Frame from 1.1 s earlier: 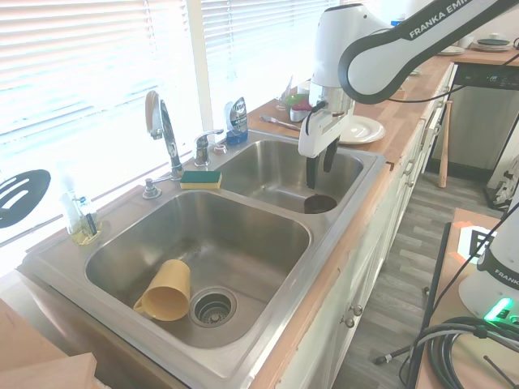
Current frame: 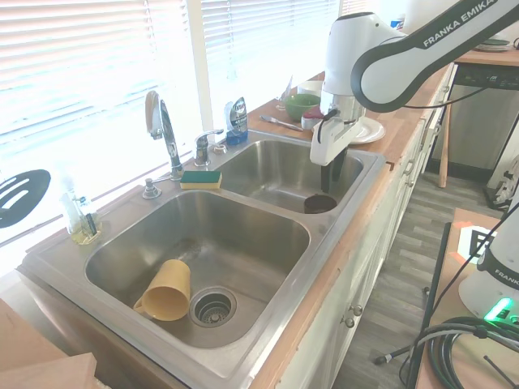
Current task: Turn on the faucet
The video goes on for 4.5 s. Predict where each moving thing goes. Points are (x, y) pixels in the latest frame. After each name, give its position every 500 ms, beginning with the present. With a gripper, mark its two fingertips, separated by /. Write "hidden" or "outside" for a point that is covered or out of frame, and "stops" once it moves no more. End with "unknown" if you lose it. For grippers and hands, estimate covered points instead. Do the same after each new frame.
chrome faucet handle: (206, 138) (206, 138) (206, 138) (206, 138) (202, 135) (198, 130) stops
gripper: (337, 181)/(328, 192) (334, 182)/(330, 187) (285, 163)/(285, 163) (239, 153)/(239, 153) (213, 140)/(213, 140) (200, 130)/(200, 130) (211, 138)/(211, 138) (250, 155)/(250, 155) (291, 160)/(291, 160) (330, 174)/(328, 177)

